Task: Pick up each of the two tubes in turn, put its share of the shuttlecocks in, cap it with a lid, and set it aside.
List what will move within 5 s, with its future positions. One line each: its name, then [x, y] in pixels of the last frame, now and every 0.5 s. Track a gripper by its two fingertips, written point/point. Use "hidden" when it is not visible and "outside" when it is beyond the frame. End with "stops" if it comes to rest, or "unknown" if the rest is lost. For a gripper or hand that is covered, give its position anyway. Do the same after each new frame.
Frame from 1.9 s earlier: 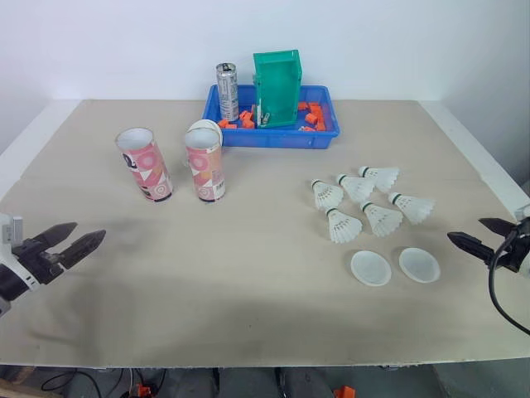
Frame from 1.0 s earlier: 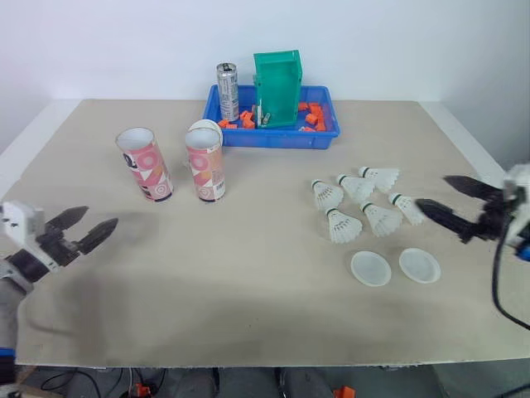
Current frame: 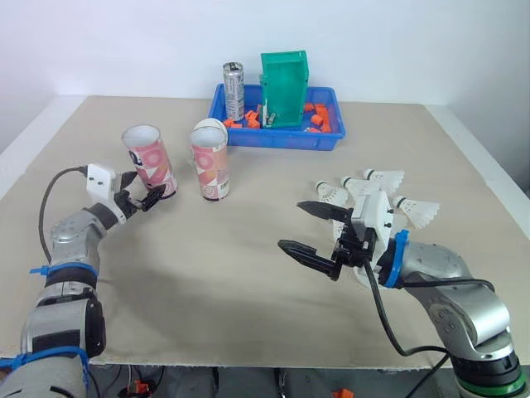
pink patterned tube: [151, 162] [153, 161] [155, 161] [146, 155] [150, 207] [168, 228] [181, 231] [185, 232] [188, 235] stops
white shuttlecock: [347, 227] [348, 227] [349, 227] [349, 227] [349, 227] [354, 229] [357, 231] [359, 231] [357, 224] [335, 207] [257, 221]
white shuttlecock: [331, 196] [332, 196] [333, 196] [334, 197] [334, 197] [338, 198] [341, 200] stops
white shuttlecock: [387, 221] [388, 221] [389, 221] [389, 221] [389, 221] [393, 223] [397, 225] [400, 226] stops
round white plastic lid: [374, 271] [375, 272] [376, 272] [377, 273] [377, 273] [379, 274] [383, 276] [385, 278] stops
left gripper: [137, 172]/[166, 186] [142, 169]/[170, 181] [146, 167]/[175, 177] [139, 162]/[167, 170] [156, 211]/[160, 232] [168, 222]/[162, 252] [180, 224]/[175, 253] [185, 226]/[181, 255] [187, 229]/[183, 259] stops
right gripper: [296, 204]/[277, 243] [299, 200]/[278, 240] [301, 197]/[279, 237] [306, 193]/[283, 233] [316, 230]/[297, 267] [331, 239]/[305, 269] [353, 241]/[321, 262] [357, 231]/[325, 245] [350, 231]/[345, 232] [332, 216]/[327, 219] [261, 230]/[259, 239]

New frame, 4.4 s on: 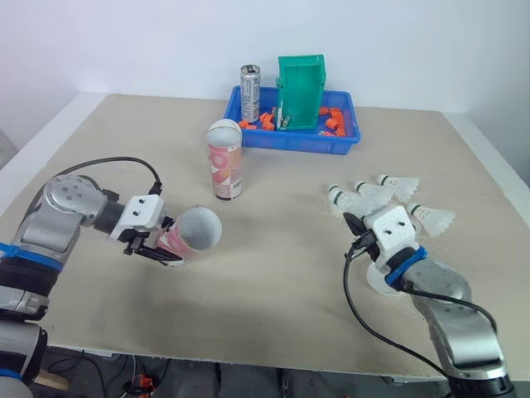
white shuttlecock: [352, 203] [265, 221] [226, 220] [207, 223] [201, 228] [199, 232] stops
white shuttlecock: [344, 200] [344, 200] hidden hidden hidden [338, 197] [330, 192] [307, 169] [256, 207] [234, 222] [217, 227]
left gripper: [187, 229]/[183, 259] [190, 228]/[187, 258] [190, 228]/[187, 258] [191, 229]/[187, 260] [191, 232]/[188, 263] stops
right gripper: [348, 212]/[343, 214] [268, 232]/[265, 239] [233, 222]/[235, 240] [253, 214]/[248, 235] [309, 207]/[289, 225] [339, 201]/[314, 213] [327, 195]/[316, 199] [307, 180]/[303, 183] [263, 217]/[261, 224] [243, 217]/[243, 241] [251, 198]/[252, 231]

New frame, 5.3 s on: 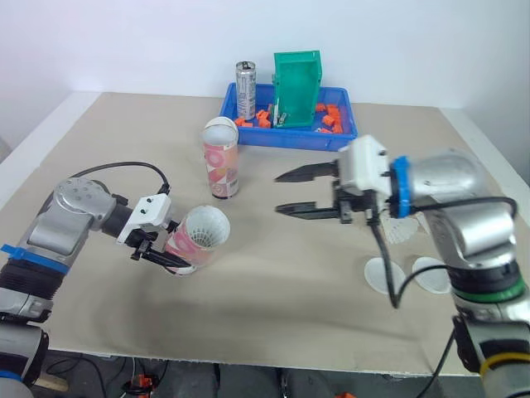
white shuttlecock: [397, 224] [397, 224] [396, 224] [395, 224] [395, 219] [385, 209] [310, 213] [235, 217] [218, 220] [215, 222] [212, 224]
right gripper: [274, 180]/[275, 209] [314, 196]/[309, 219] [353, 212]/[343, 228] [393, 228]/[377, 238] [388, 226]/[382, 229] [378, 218]/[373, 221] [310, 215]/[308, 223] [243, 213]/[243, 226] [222, 217]/[224, 228] [213, 223]/[216, 231] [202, 232]/[206, 236]

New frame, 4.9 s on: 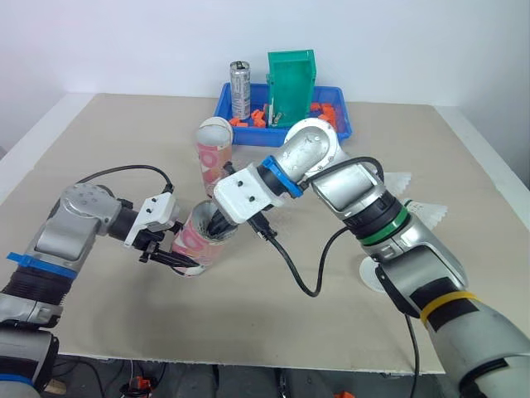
pink patterned tube: [203, 238] [204, 238] [208, 235] [214, 235] [218, 240] [219, 241] [219, 240] [234, 234] [259, 224] [275, 234] [276, 235]
white shuttlecock: [212, 224] hidden [217, 220] [222, 220] [225, 226] [227, 227] [228, 225] [240, 217] [260, 206] [276, 219] [277, 220]
left gripper: [203, 234]/[200, 265] [204, 233]/[201, 264] [208, 232]/[206, 262] [215, 232]/[214, 262] [218, 236]/[215, 267] [219, 237]/[217, 268] [220, 236]/[217, 267] [236, 232]/[237, 261] [262, 225]/[268, 253] [277, 234]/[283, 261] [278, 236]/[284, 261]
right gripper: [206, 228]/[210, 233] [194, 230]/[198, 235] [222, 208]/[225, 214] [256, 202]/[259, 207] [235, 221]/[238, 226] [221, 222]/[225, 227] [214, 210]/[217, 215] [261, 210]/[267, 224] [344, 218]/[355, 245] [361, 237]/[373, 264] [366, 257]/[370, 266]

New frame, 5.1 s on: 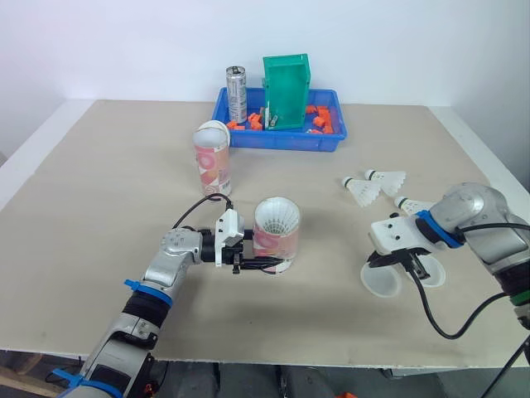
round white plastic lid: [381, 279] [346, 256] [312, 234] [277, 212] [279, 216] [278, 214] [277, 206] [280, 218] [279, 219] stops
right gripper: [367, 260]/[369, 266] [332, 237]/[334, 243] [296, 214]/[299, 220] [261, 191]/[264, 197] [261, 196]/[264, 201] [260, 194]/[263, 199] [258, 186]/[261, 192] [260, 197]/[267, 205] [250, 187]/[274, 212] [276, 186]/[279, 194] [274, 224]/[278, 229]

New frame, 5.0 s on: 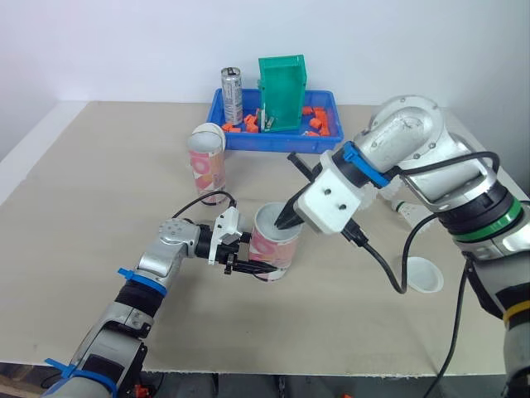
pink patterned tube: [274, 240] [273, 240] [276, 240] [272, 246] [271, 247] [271, 247] [356, 185] [485, 180] [516, 204] [515, 211] [515, 211]
round white plastic lid: [277, 221] [275, 219] [279, 220] [275, 226] [273, 228] [274, 228] [370, 162] hidden hidden hidden hidden
left gripper: [274, 240]/[277, 268] [274, 240]/[277, 268] [276, 241]/[274, 275] [242, 240]/[236, 281] [216, 231]/[215, 273] [210, 219]/[214, 263] [263, 189]/[270, 228] [305, 178]/[317, 216] [315, 178]/[330, 214] [302, 186]/[317, 220] [285, 197]/[299, 230]
right gripper: [274, 224]/[278, 229] [272, 170]/[283, 193] [318, 188]/[314, 226] [308, 231]/[300, 269] [280, 235]/[274, 278] [264, 240]/[258, 272] [346, 181]/[330, 205] [475, 168]/[458, 185] [509, 190]/[493, 206] [510, 223]/[483, 233] [511, 257]/[473, 260]

